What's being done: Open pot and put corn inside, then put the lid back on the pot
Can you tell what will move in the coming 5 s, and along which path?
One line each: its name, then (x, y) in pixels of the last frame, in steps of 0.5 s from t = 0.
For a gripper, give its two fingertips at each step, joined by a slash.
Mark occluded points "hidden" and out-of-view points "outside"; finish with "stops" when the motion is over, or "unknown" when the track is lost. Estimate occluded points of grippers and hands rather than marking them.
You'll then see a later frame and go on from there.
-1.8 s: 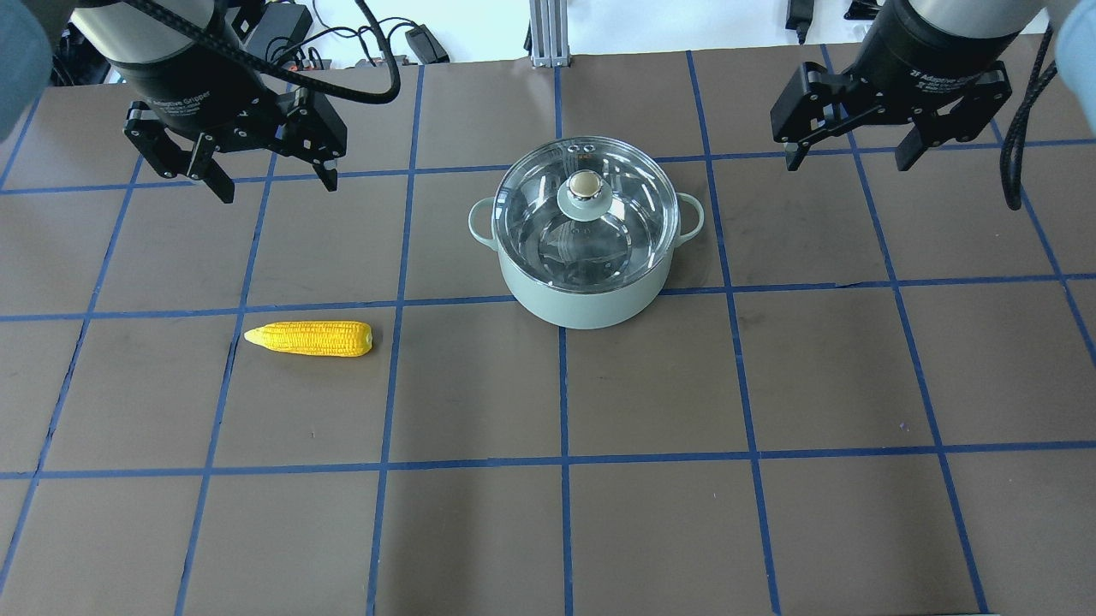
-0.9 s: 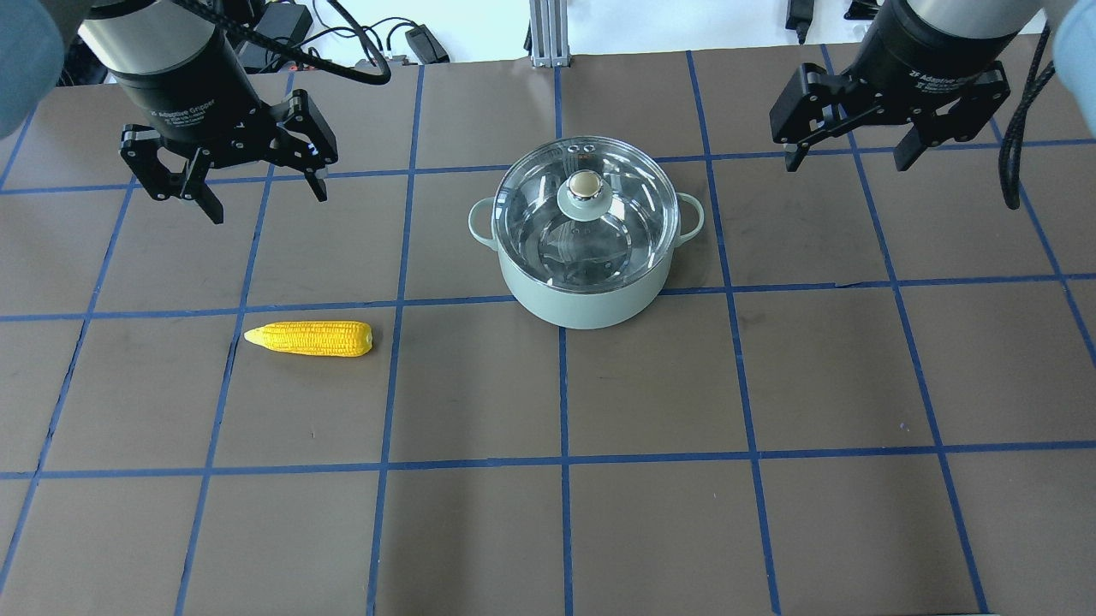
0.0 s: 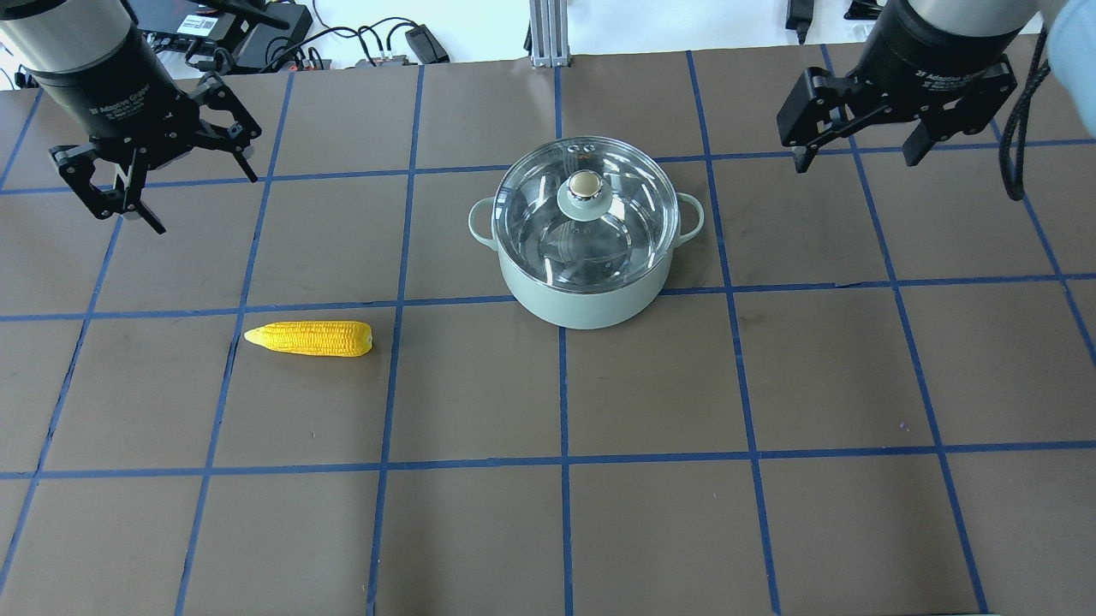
yellow corn cob: (312, 339) (312, 339) (312, 339) (312, 339) (312, 339) (312, 339) (312, 339) (312, 339) (312, 339) (311, 343) (307, 317)
glass pot lid with knob: (586, 212) (586, 212) (586, 212) (586, 212) (586, 212) (586, 212) (586, 212) (587, 207) (598, 192) (666, 175) (756, 184)
robot's left gripper: (166, 226)/(249, 180) (169, 242)/(226, 181) (179, 257)/(218, 195) (226, 300)/(246, 242) (280, 332)/(287, 280) (308, 346)/(327, 296) (306, 347)/(333, 297) (312, 350)/(339, 302) (319, 350)/(342, 303) (330, 357)/(343, 331) (323, 345)/(335, 322)
robot's right gripper: (800, 168)/(900, 164) (794, 144)/(892, 139) (703, 114)/(788, 114) (568, 162)/(640, 168) (560, 192)/(628, 198) (560, 186)/(617, 192) (564, 188)/(611, 192) (569, 187)/(605, 190) (575, 161)/(612, 163) (641, 138)/(684, 138) (760, 134)/(808, 131)

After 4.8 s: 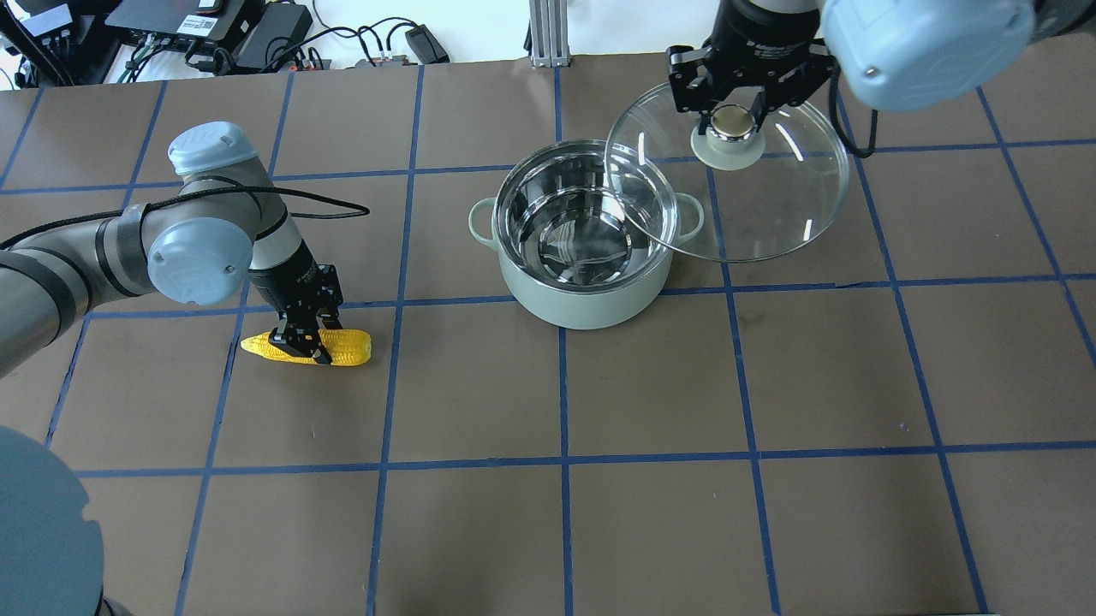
yellow corn cob: (310, 347) (303, 283) (339, 221) (417, 191) (497, 183) (570, 179) (582, 189) (589, 197) (588, 218) (587, 230) (587, 231)
glass pot lid with knob: (728, 169) (787, 200) (817, 217) (820, 219) (822, 218) (824, 217) (824, 216) (825, 215) (830, 213) (829, 210) (774, 203)
robot's left gripper: (327, 360)/(339, 337) (311, 309)/(325, 284) (358, 231)/(366, 210) (454, 185)/(458, 163) (549, 167)/(553, 145) (595, 189)/(597, 168) (606, 197)/(606, 177) (615, 201)/(615, 181) (614, 211)/(614, 174) (606, 208)/(608, 157) (560, 201)/(572, 143)
robot's right gripper: (703, 132)/(749, 131) (785, 154)/(834, 150) (792, 179)/(841, 175) (794, 179)/(843, 175) (796, 177)/(846, 173) (797, 176)/(846, 172) (797, 176)/(846, 171) (797, 175)/(846, 170) (801, 175)/(851, 170) (804, 173)/(854, 168) (776, 160)/(823, 158)

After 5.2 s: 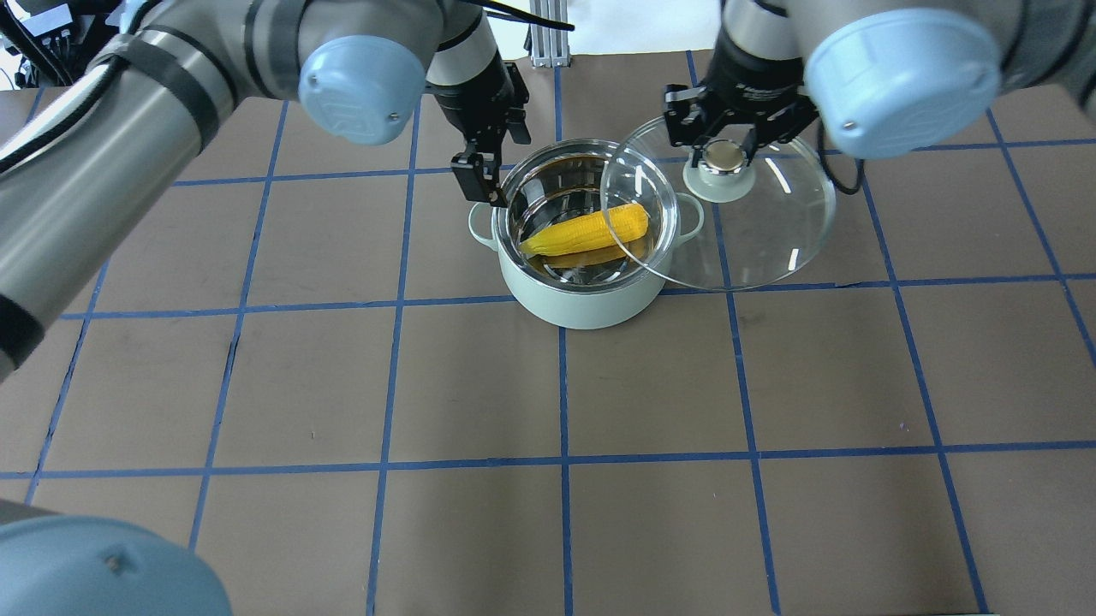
glass pot lid with knob: (719, 198) (668, 203) (616, 207) (581, 211) stops
robot's left gripper: (503, 201)/(523, 144) (371, 209)/(416, 150) (285, 216)/(361, 170) (229, 230)/(320, 197) (234, 223)/(326, 204) (235, 211)/(327, 199) (246, 206)/(334, 205) stops
robot's right gripper: (705, 164)/(750, 164) (579, 180)/(618, 183) (563, 180)/(599, 183) (563, 184)/(599, 187) stops

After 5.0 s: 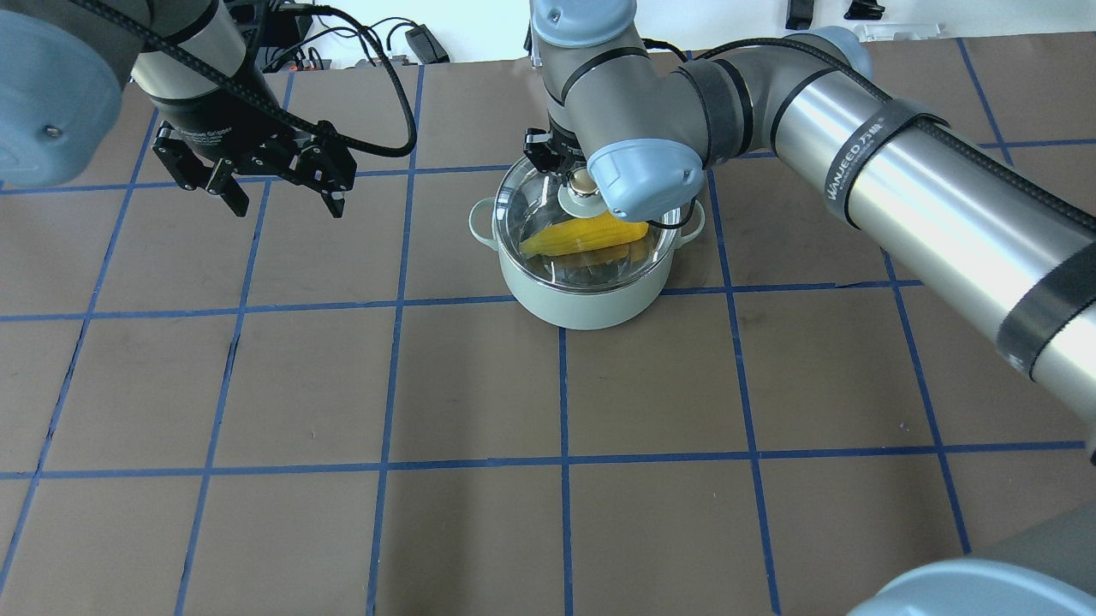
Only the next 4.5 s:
robot's right gripper: (570, 186)/(605, 189) (570, 188)/(605, 191) (563, 178)/(615, 183) (578, 145)/(653, 152) (689, 135)/(784, 137) (707, 160)/(808, 161) stops

